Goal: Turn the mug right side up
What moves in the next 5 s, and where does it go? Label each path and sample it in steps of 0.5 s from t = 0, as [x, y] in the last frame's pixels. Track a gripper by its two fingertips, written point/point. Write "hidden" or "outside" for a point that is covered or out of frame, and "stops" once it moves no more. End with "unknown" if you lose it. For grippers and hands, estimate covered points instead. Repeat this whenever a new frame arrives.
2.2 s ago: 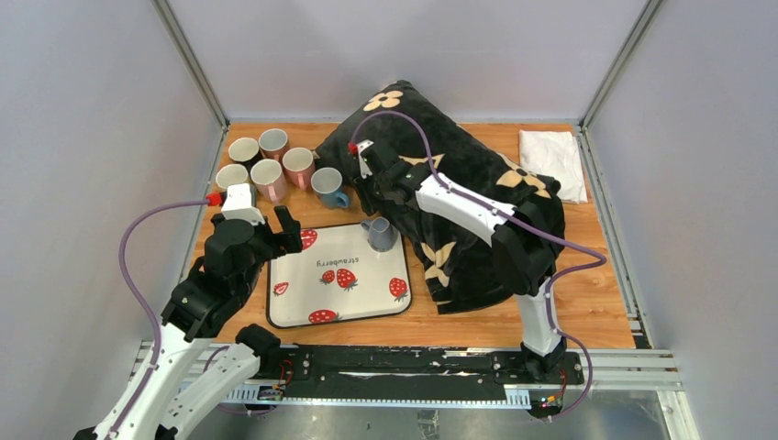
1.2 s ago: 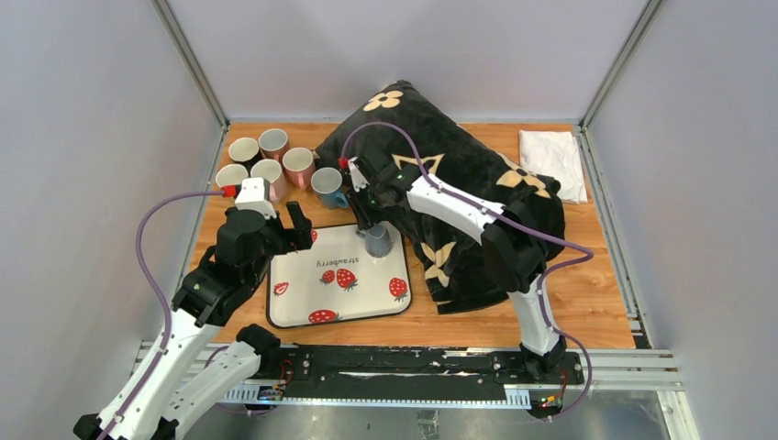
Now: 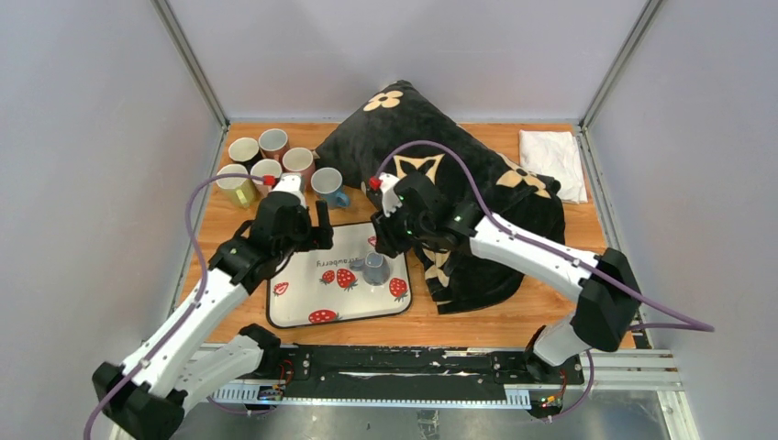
grey-blue mug: [374, 269] [374, 268] [373, 267] [372, 261] [370, 255] [367, 253] stops
robot's left gripper: [297, 231]/[332, 230] [327, 243]/[358, 244] [333, 248]/[363, 252] [330, 262]/[359, 266] [331, 267]/[360, 272] [331, 255]/[360, 256] [351, 252]/[380, 253] [349, 253]/[373, 254] [352, 254]/[365, 255] stops
robot's right gripper: [376, 249]/[384, 241] [394, 279]/[402, 272] [382, 279]/[390, 273] [376, 267]/[386, 260] [367, 261]/[377, 255] [393, 248]/[404, 243] [409, 246]/[422, 242] stops

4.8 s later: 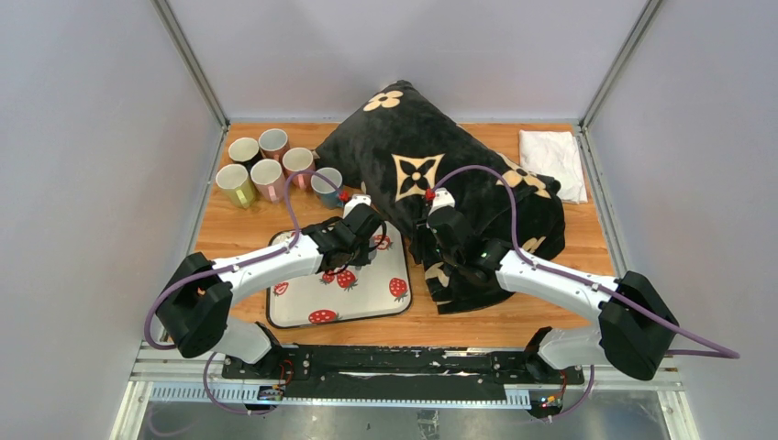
grey-blue mug: [361, 253] [368, 239] [370, 220] [352, 182] [347, 161] [349, 157] [349, 156] [349, 157] [347, 159] [352, 159] [347, 174]
robot's left gripper: [357, 254]/[362, 255] [356, 254]/[361, 255] [359, 228]/[363, 228] [343, 195]/[347, 195] [342, 179]/[344, 181] [347, 177]/[348, 179] [348, 178]/[349, 180] [348, 178]/[349, 180] [344, 175]/[351, 183] [332, 178]/[347, 184] [276, 195]/[304, 189]
robot's right gripper: [411, 247]/[423, 244] [410, 248]/[422, 245] [413, 232]/[426, 230] [391, 215]/[404, 210] [368, 191]/[374, 182] [364, 187]/[365, 178] [362, 180]/[361, 175] [362, 178]/[362, 176] [361, 179]/[361, 177] [363, 178]/[363, 177] [365, 184]/[367, 183]

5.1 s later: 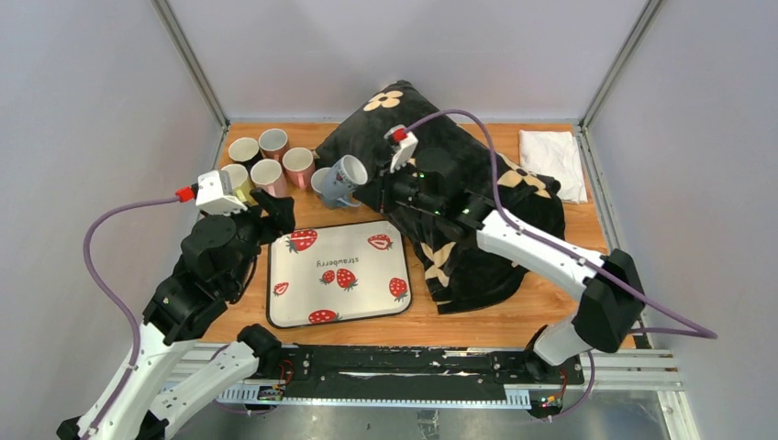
grey-blue mug: [344, 179] [327, 185] [310, 191] [299, 196] stops
robot's left gripper: [261, 205]/[291, 196] [231, 216]/[264, 204] [229, 219]/[263, 208] [225, 222]/[260, 212] [223, 223]/[259, 214] [223, 223]/[259, 214] [222, 223]/[258, 214] [222, 223]/[258, 214] [224, 221]/[261, 212] [227, 212]/[269, 202] [237, 204]/[279, 195]
robot's right gripper: [353, 194]/[356, 192] [329, 208]/[332, 205] [316, 206]/[318, 203] [309, 204]/[312, 201] [307, 204]/[309, 201] [307, 209]/[309, 207] [307, 210]/[309, 206] [303, 209]/[309, 201] [314, 193]/[323, 182] [370, 193]/[394, 171] [458, 192]/[494, 177]

